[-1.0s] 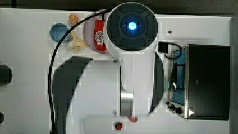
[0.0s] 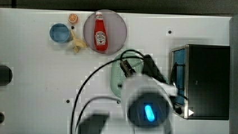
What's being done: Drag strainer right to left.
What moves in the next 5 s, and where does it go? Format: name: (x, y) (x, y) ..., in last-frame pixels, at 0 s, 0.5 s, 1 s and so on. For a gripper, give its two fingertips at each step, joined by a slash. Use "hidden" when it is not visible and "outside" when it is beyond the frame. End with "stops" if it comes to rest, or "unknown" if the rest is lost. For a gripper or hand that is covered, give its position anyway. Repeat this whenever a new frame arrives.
green oval strainer: (127, 76) (127, 76) (127, 76) (124, 77) (118, 76) (108, 76) (95, 76) (81, 75) (69, 74) (57, 73) (48, 74)
gripper: (139, 89)/(127, 68) (125, 93)/(121, 78) (120, 88)/(118, 73) (114, 87)/(112, 72) (111, 86)/(109, 71) (98, 90)/(97, 75) (82, 86)/(83, 71) (69, 85)/(70, 70) (61, 84)/(62, 69) (52, 83)/(54, 68) (39, 86)/(40, 71)

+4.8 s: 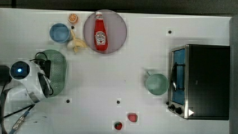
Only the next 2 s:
green oval strainer: (51, 73) (45, 76) stops
gripper: (41, 82)/(43, 67) (40, 89)/(40, 74) (47, 81)/(40, 63) (140, 72)/(128, 46) (193, 92)/(182, 66)

